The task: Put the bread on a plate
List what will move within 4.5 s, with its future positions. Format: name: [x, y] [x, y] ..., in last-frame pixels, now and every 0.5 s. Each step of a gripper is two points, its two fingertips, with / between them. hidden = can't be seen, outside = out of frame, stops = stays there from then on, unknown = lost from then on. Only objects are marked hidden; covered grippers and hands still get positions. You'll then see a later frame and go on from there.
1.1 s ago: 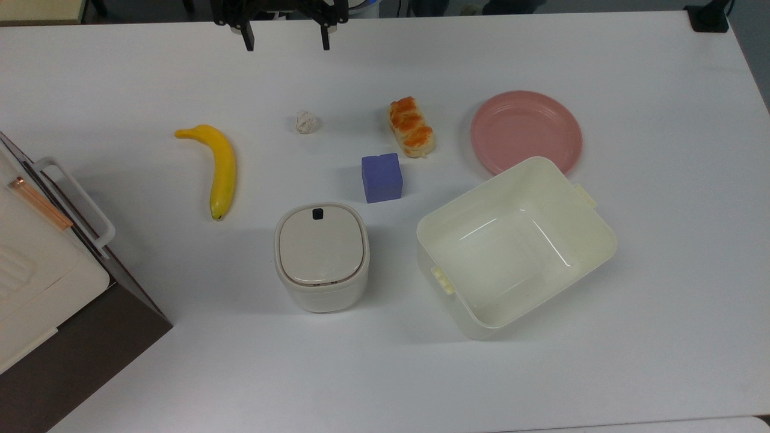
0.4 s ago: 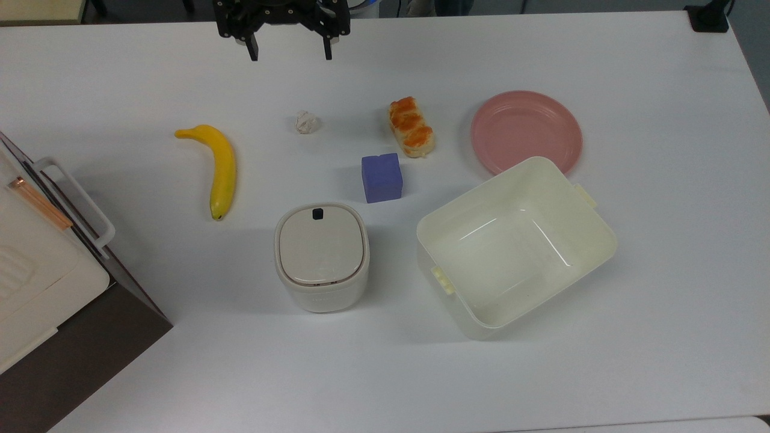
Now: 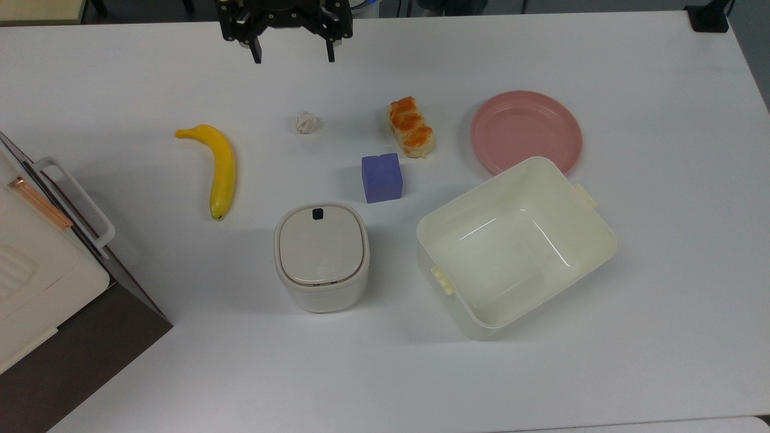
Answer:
golden-brown bread roll: [411, 126] [411, 126] [411, 126] [411, 126] [415, 126] [450, 121] [532, 110] [509, 138] stops
gripper: [261, 58]/[328, 57] [314, 89]/[375, 87] [376, 98]/[431, 95] [389, 116]/[436, 111] [389, 132]/[422, 126] [436, 126]/[450, 124] [516, 110]/[533, 109] [501, 115]/[548, 113] [421, 71]/[475, 74] [253, 50]/[318, 55]

